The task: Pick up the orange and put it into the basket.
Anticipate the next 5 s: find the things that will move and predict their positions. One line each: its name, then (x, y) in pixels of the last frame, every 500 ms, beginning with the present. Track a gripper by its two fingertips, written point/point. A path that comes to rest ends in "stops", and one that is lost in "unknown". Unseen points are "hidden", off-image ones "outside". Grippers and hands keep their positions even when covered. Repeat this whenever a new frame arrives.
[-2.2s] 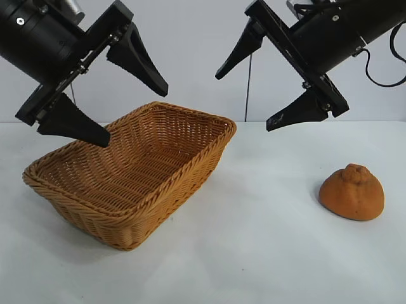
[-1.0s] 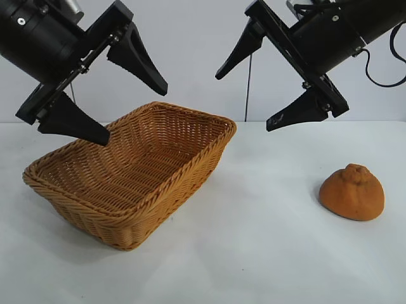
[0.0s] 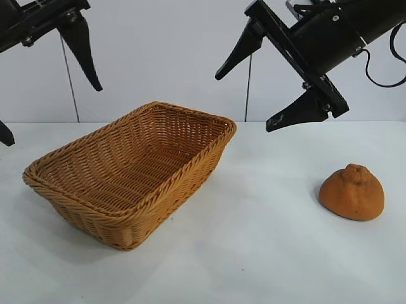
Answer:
brown wicker basket: (129, 174) (129, 174) (129, 174) (129, 174) (131, 172) (137, 159) (143, 146) (157, 162) (168, 171) (170, 187) (170, 187)
robot's left gripper: (25, 134)/(83, 101) (37, 188)/(90, 160) (51, 225)/(95, 196) (44, 247)/(80, 221) (75, 229)/(80, 224) (52, 193)/(57, 189) (56, 159)/(62, 156) (78, 170)/(83, 168) (86, 191)/(92, 190) (73, 196)/(111, 188) (56, 154)/(99, 149)

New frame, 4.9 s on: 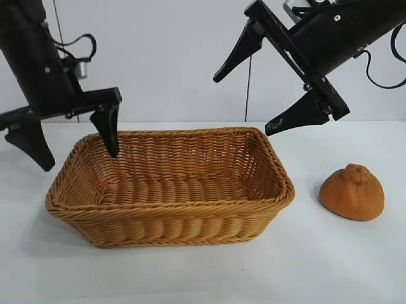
soft knobbed orange: (351, 193) (351, 193) (351, 193) (351, 193) (351, 193) (351, 193) (351, 193) (351, 193) (352, 194) (358, 188) (351, 118)
robot's left gripper: (63, 168)/(106, 161) (3, 106)/(46, 108) outside outside outside stops
robot's right gripper: (226, 98)/(257, 130) (227, 100)/(259, 131) (228, 101)/(259, 132) (228, 101)/(259, 132) (227, 101)/(259, 132) (231, 88)/(263, 117) (291, 91)/(332, 103) (340, 124)/(383, 135) (333, 188)/(374, 197) (366, 204)/(369, 204) (350, 117)/(353, 118)

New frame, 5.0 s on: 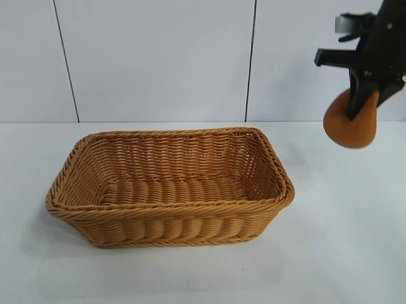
soft knobbed orange: (351, 118) (257, 66) (171, 94) (160, 171) (165, 188) stops
robot's right gripper: (350, 117)/(353, 118) (256, 73)/(258, 73) (169, 102)/(172, 102) (163, 179)/(165, 179) (149, 181)/(189, 176) (178, 103)/(216, 103) (281, 89)/(317, 89) (337, 87)/(375, 88) (341, 104)/(383, 108) outside outside

